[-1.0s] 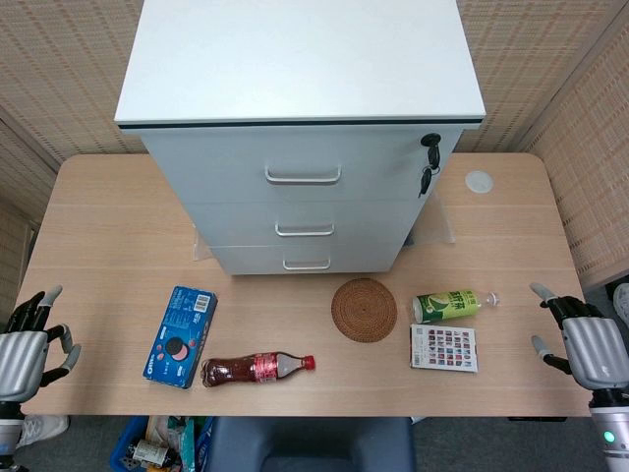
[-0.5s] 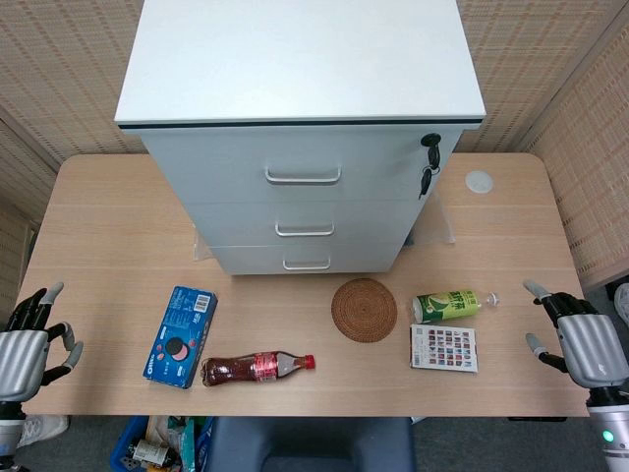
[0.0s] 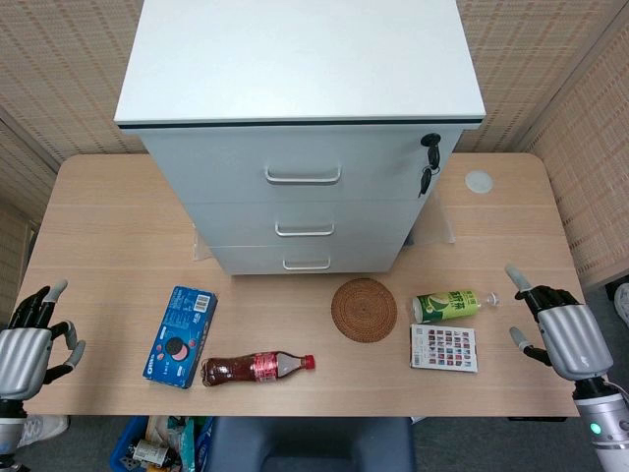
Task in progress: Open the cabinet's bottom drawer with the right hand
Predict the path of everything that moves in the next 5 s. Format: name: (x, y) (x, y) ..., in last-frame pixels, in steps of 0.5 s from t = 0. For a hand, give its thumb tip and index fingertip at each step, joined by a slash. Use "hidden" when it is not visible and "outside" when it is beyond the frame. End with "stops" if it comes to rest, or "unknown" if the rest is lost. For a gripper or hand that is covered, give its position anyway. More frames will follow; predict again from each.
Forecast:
grey drawer with white handle: (306, 259) (306, 259) (306, 259) (306, 259) (306, 259) (306, 259) (306, 259) (306, 259) (306, 261) (307, 266) (307, 273)
left hand: (83, 343)/(72, 347) (86, 341)/(76, 345) (86, 341)/(76, 345) (88, 342)/(78, 346) (90, 342)/(80, 346) (92, 344)/(82, 348) (90, 346)/(80, 350) (89, 347)/(79, 351) (89, 348)/(79, 352) (91, 350)/(81, 354) (92, 353)/(81, 356)
right hand: (512, 329)/(508, 267) (487, 323)/(476, 263) (452, 320)/(430, 265) (416, 312)/(391, 266) (384, 312)/(353, 269) (362, 310)/(324, 265) (351, 303)/(315, 262) (347, 300)/(312, 260) (345, 303)/(310, 263) (349, 315)/(314, 276) (355, 329)/(319, 291)

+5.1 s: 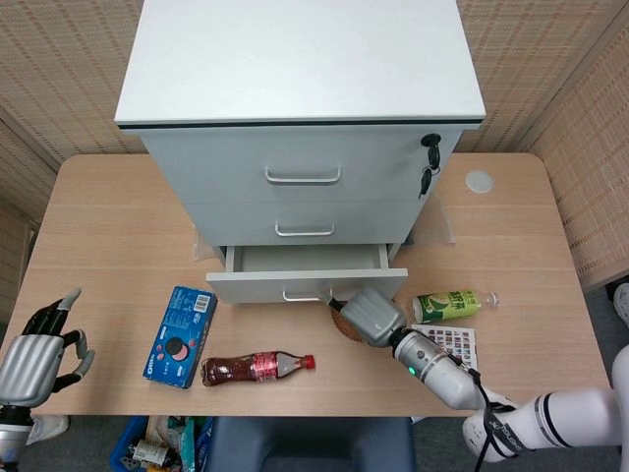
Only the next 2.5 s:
left hand: (92, 353)/(82, 356) (91, 354)/(80, 358) (88, 355)/(77, 359) (82, 350)/(72, 355) (87, 344)/(77, 340) (97, 343)/(91, 294)
right hand: (356, 331)/(320, 294) (360, 346)/(319, 311) (365, 356)/(321, 321) (408, 350)/(371, 309) (511, 344)/(499, 288) (536, 351)/(535, 291)

